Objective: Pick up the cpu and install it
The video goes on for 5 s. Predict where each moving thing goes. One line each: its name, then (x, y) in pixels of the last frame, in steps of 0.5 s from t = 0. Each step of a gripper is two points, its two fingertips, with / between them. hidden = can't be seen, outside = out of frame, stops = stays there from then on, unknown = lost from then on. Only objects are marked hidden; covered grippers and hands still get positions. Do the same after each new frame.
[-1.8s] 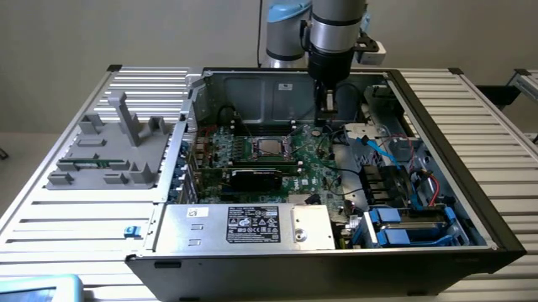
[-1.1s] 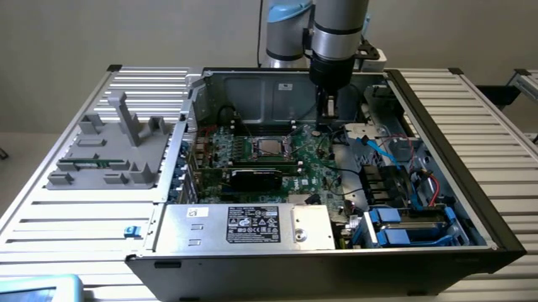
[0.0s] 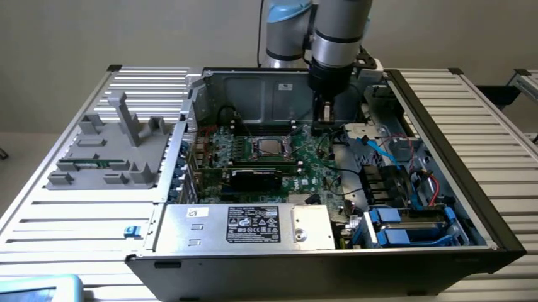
metal CPU socket locking lever: (303, 146) (300, 144) (296, 142) (292, 140) (288, 140) (284, 141) (281, 142) (278, 145) (276, 148) (274, 151) (272, 154)
gripper: (316, 134)/(316, 134) (310, 133)/(310, 133) (302, 131)/(302, 131) (294, 131)/(294, 130) (288, 131)/(288, 130) (279, 131)/(279, 131) (268, 132)/(268, 132) (261, 135)/(261, 134) (260, 138)/(260, 137) (258, 141)/(258, 140) (256, 143)/(256, 143)

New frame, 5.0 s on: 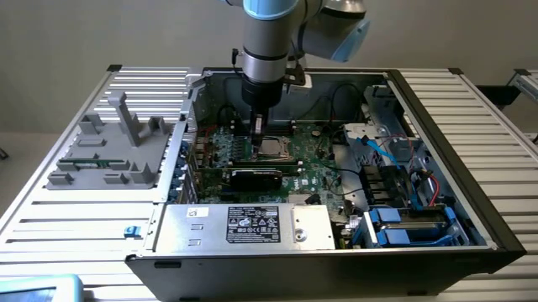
gripper: (256, 143)/(256, 143) (256, 145)/(256, 144) (256, 145)/(256, 145) (255, 146)/(255, 145) (255, 146)/(255, 146) (255, 147)/(255, 146) (254, 147)/(254, 146) (254, 147)/(254, 147) (252, 147)/(252, 147) (248, 145)/(248, 145) (244, 138)/(245, 138)

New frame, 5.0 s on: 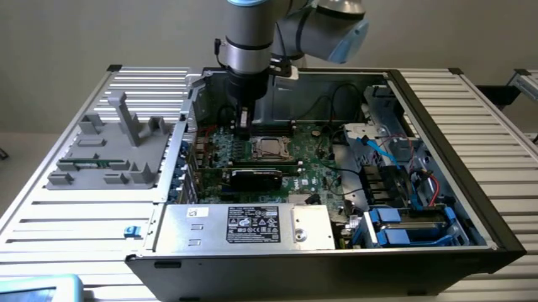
gripper: (244, 138)/(245, 138) (241, 131)/(241, 130) (239, 123)/(239, 122) (237, 114)/(238, 114) (236, 108)/(236, 108) stops

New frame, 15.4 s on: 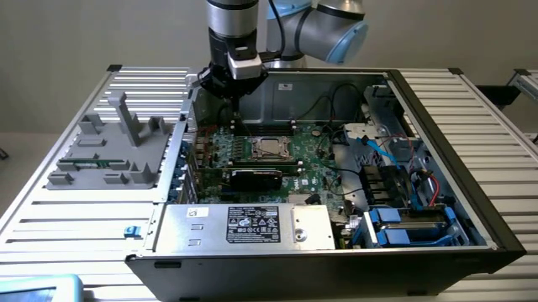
gripper: (234, 109)/(235, 109) (234, 112)/(235, 112) (234, 115)/(235, 115) (234, 118)/(235, 118) (235, 118)/(235, 118) (234, 119)/(235, 118) (234, 119)/(235, 119) (235, 118)/(235, 118) (236, 117)/(236, 117) (238, 117)/(239, 117) (242, 117)/(243, 117)

